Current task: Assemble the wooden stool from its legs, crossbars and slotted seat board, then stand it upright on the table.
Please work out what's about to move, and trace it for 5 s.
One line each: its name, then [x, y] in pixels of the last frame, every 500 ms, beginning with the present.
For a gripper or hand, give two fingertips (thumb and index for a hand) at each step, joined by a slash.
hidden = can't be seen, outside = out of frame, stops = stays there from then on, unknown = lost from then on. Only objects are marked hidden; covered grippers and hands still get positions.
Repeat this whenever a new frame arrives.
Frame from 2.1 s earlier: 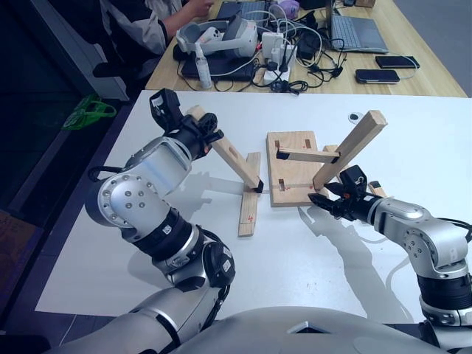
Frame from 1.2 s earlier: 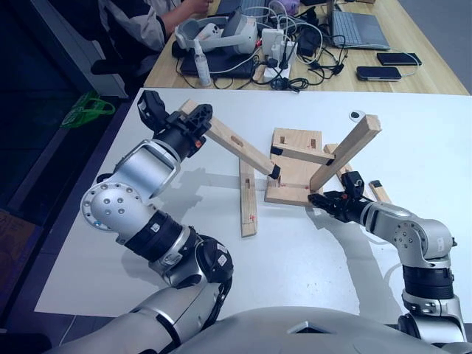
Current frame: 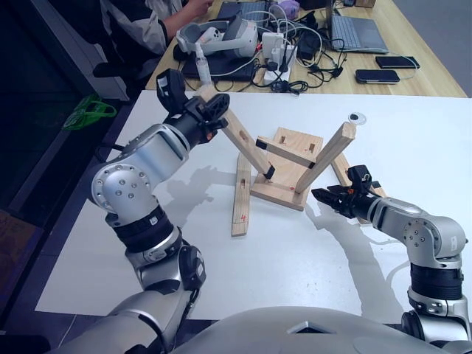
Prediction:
slotted wooden seat board: [288, 168] [287, 168] [287, 168] [287, 168] [288, 168] [288, 168] [288, 168] [288, 166] [289, 162] [296, 150] [299, 150]
wooden leg with black tip: [237, 131] [239, 134] [243, 135] [249, 134] [251, 133] [251, 133] [251, 133] [251, 132] [254, 130] [272, 127] [275, 129]
wooden stool leg: [325, 157] [323, 158] [321, 158] [321, 159] [322, 160] [322, 160] [322, 160] [321, 157] [324, 151] [342, 134] [347, 132]
wooden crossbar with black ends: [286, 153] [284, 152] [282, 151] [282, 151] [283, 151] [283, 151] [283, 151] [282, 148] [287, 144] [307, 134] [309, 136]
left gripper: [211, 96]/[228, 97] [218, 100]/[235, 100] [228, 103]/[245, 103] [239, 103]/[255, 104] [249, 96]/[266, 97] [266, 80]/[282, 80] [282, 63]/[297, 63] [239, 41]/[253, 40] [203, 24]/[216, 22] [203, 28]/[216, 26] [210, 30]/[224, 29]
right gripper: [311, 191]/[327, 187] [313, 191]/[329, 186] [327, 167]/[342, 162] [343, 102]/[360, 98] [333, 62]/[353, 60] [324, 76]/[344, 73] [315, 89]/[334, 86] [300, 118]/[321, 106] [296, 136]/[318, 116] [322, 116]/[348, 97] [310, 120]/[335, 109]

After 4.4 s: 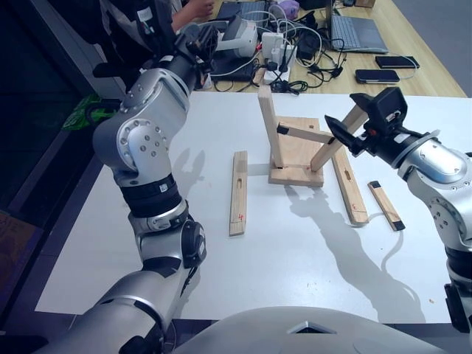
slotted wooden seat board: [296, 150] [299, 150] [301, 150] [302, 148] [302, 148] [301, 148] [301, 148] [302, 147] [302, 147] [302, 145] [299, 138]
wooden leg with black tip: [271, 127] [275, 128] [278, 130] [278, 128] [278, 128] [278, 130] [278, 130] [279, 129] [280, 129] [282, 128] [287, 122]
wooden stool leg: [341, 135] [346, 133] [350, 130] [353, 128] [353, 128] [351, 128] [351, 127] [352, 127] [353, 127] [353, 124] [350, 111]
wooden crossbar with black ends: [306, 133] [309, 135] [312, 137] [313, 136] [313, 136] [313, 136] [313, 136] [314, 135] [315, 135] [315, 133] [317, 123]
left gripper: [201, 27]/[215, 26] [209, 30]/[222, 28] [217, 32]/[230, 31] [246, 10]/[261, 8] outside [297, 32]/[312, 32] [302, 30]/[318, 32] [299, 36]/[315, 38] [272, 68]/[286, 69] [290, 72]/[306, 75] [309, 48]/[326, 50]
right gripper: [324, 116]/[350, 95] [313, 119]/[338, 107] [301, 123]/[325, 118] outside [378, 114]/[400, 120] [372, 114]/[393, 117] [372, 112]/[392, 115] [382, 98]/[401, 101] [400, 65]/[413, 67] [329, 141]/[343, 132] [346, 110]/[366, 100]
person's hand: [206, 0]/[214, 2] [206, 0]/[215, 3] [207, 0]/[215, 3] outside outside [206, 0]/[214, 1] [206, 0]/[214, 1] [207, 0]/[215, 1] [208, 0]/[216, 2] [207, 2]/[215, 4] [208, 11]/[219, 11]

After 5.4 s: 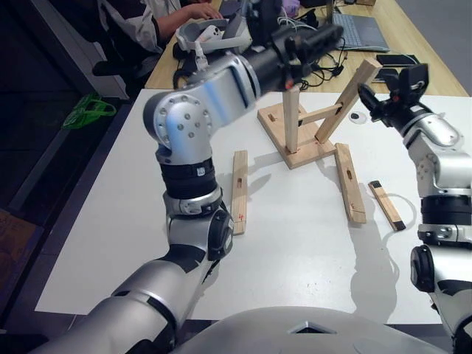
slotted wooden seat board: [296, 133] [296, 133] [296, 131] [296, 131] [294, 133] [288, 147] [291, 150] [291, 150] [298, 153] [330, 168] [335, 171]
wooden leg with black tip: [291, 117] [291, 117] [287, 114] [286, 113] [289, 116] [308, 137] [330, 137] [330, 137] [342, 133] [394, 114] [396, 113]
wooden stool leg: [347, 101] [347, 101] [346, 101] [345, 102] [343, 102] [341, 103] [342, 97] [342, 97] [340, 97] [333, 94] [333, 98]
wooden crossbar with black ends: [319, 115] [319, 115] [315, 114] [314, 113] [315, 115] [324, 124] [336, 120] [336, 120] [340, 118] [360, 110] [362, 113]
wooden leg marked 3: [350, 183] [350, 183] [350, 183] [350, 183] [349, 183] [348, 183] [347, 183] [347, 183] [351, 183] [369, 183] [380, 189]
wooden crossbar with black ends: [386, 206] hidden hidden hidden hidden [386, 206] [386, 206] [386, 206] hidden [391, 208] [396, 210]
left gripper: [324, 28]/[342, 29] [222, 23]/[237, 22] [208, 26]/[221, 24] [211, 25]/[224, 24] [210, 26]/[223, 24] [203, 25]/[217, 22] [201, 25]/[215, 23] [200, 29]/[215, 27] [203, 49]/[227, 47] stops
right gripper: [360, 86]/[385, 74] [304, 98]/[327, 89] [283, 91]/[302, 83] [273, 88]/[294, 80] [286, 95]/[299, 87] [317, 122]/[328, 113] [341, 143]/[351, 132] [325, 181]/[335, 169] [295, 130]/[313, 126] [355, 135]/[375, 131] [328, 182]/[344, 174]
person's hand: [209, 18]/[223, 17] [206, 3]/[215, 3] stops

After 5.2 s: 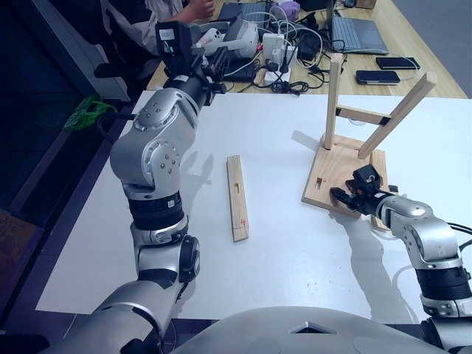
slotted wooden seat board: [338, 175] [329, 182] [327, 184] [328, 184] [322, 185] [311, 187] [304, 189] [294, 188] [277, 187] [274, 185] [271, 184]
wooden leg with black tip: [397, 115] [392, 123] [390, 125] [391, 123] [376, 122] [351, 119] [336, 117] [334, 120] [328, 124] [321, 121] [316, 119]
wooden stool leg: [333, 101] [326, 106] [324, 108] [324, 107] [309, 111] [284, 118] [269, 122] [267, 118] [261, 112] [254, 111] [249, 111]
wooden crossbar with black ends: [363, 116] [356, 123] [354, 124] [355, 122] [340, 124] [317, 126] [302, 128] [299, 127] [293, 126] [287, 124] [282, 122]
left gripper: [203, 49]/[226, 47] [202, 48]/[225, 46] [201, 46]/[225, 45] [200, 45]/[223, 43] [203, 71]/[225, 72] [209, 114]/[228, 121] [225, 145]/[239, 156] [249, 152]/[256, 168] [249, 147]/[255, 161] [227, 130]/[239, 140] [209, 117]/[227, 121]
right gripper: [330, 190]/[347, 182] [318, 202]/[329, 190] [340, 171]/[354, 164] [355, 153]/[373, 152] [349, 154]/[366, 153] [341, 149]/[357, 146] [336, 163]/[349, 155] [325, 189]/[332, 176] [324, 190]/[331, 178] [361, 188]/[375, 180] [390, 188]/[408, 184]

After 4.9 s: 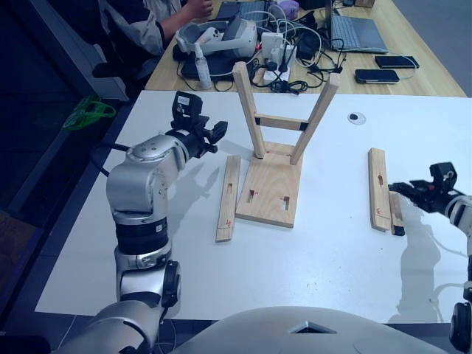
wooden leg marked 3: [380, 189] [377, 188] [370, 187] [370, 187] [367, 184] [367, 184] [367, 184] [367, 184] hidden hidden hidden
wooden crossbar with black ends: [397, 210] [396, 211] [397, 211] [386, 196] [343, 130] [317, 129] [320, 81] [322, 41] [314, 36] [308, 32] [304, 29]
left gripper: [209, 117]/[226, 122] [212, 115]/[230, 117] [214, 112]/[232, 114] [224, 107]/[242, 109] [264, 94]/[281, 97] [283, 115]/[297, 119] [278, 95]/[296, 107] [278, 73]/[298, 91] [291, 52]/[312, 64] [297, 35]/[317, 44] [292, 30]/[305, 34]
right gripper: [391, 186]/[410, 181] [387, 196]/[403, 194] [383, 199]/[400, 197] [373, 184]/[385, 180] [328, 117]/[342, 108] [306, 113]/[322, 108] [322, 55]/[335, 52] [333, 6]/[346, 5] [327, 0]/[341, 0] stops
person's hand: [204, 0]/[212, 2] [204, 0]/[212, 2] [204, 0]/[212, 2] [205, 3]/[214, 5] [211, 18]/[224, 18] [210, 18]/[223, 18] [207, 8]/[217, 8] [204, 0]/[212, 1] stops

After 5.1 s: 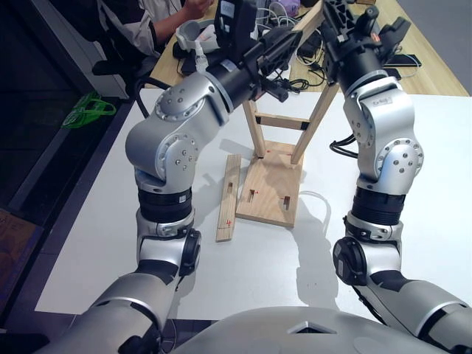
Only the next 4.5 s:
wooden crossbar with black ends: [303, 28] [274, 17] [260, 23] [277, 63] [281, 72] [282, 55] [280, 30] [285, 27] [280, 33] [273, 43]
left gripper: [291, 29]/[302, 32] [257, 19]/[270, 23] [238, 24]/[252, 30] [256, 61]/[267, 69] [257, 62]/[269, 72] [257, 33]/[270, 39] [256, 0]/[270, 0] [257, 0]/[274, 0] [266, 0]/[283, 3] [268, 2]/[285, 8]
right gripper: [324, 0]/[339, 0] [310, 27]/[331, 0] [285, 60]/[304, 12] [266, 86]/[264, 41] [271, 86]/[267, 52] [269, 67]/[276, 43] [267, 42]/[288, 23] [270, 32]/[296, 18] [264, 38]/[290, 22] [257, 49]/[281, 30]

